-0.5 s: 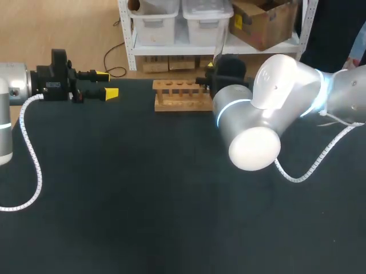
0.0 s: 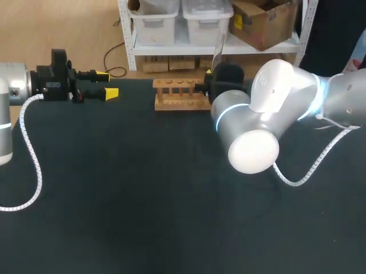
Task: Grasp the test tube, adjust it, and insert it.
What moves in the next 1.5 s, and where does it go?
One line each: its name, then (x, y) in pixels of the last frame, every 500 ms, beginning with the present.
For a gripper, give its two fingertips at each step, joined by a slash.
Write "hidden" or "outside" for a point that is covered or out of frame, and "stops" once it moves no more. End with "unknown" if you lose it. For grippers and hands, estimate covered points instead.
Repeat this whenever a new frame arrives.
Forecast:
clear glass test tube: (216, 62) (214, 68) stops
robot's right gripper: (210, 73)/(217, 74) (210, 74)/(217, 75) (196, 69)/(222, 71) (191, 68)/(220, 69)

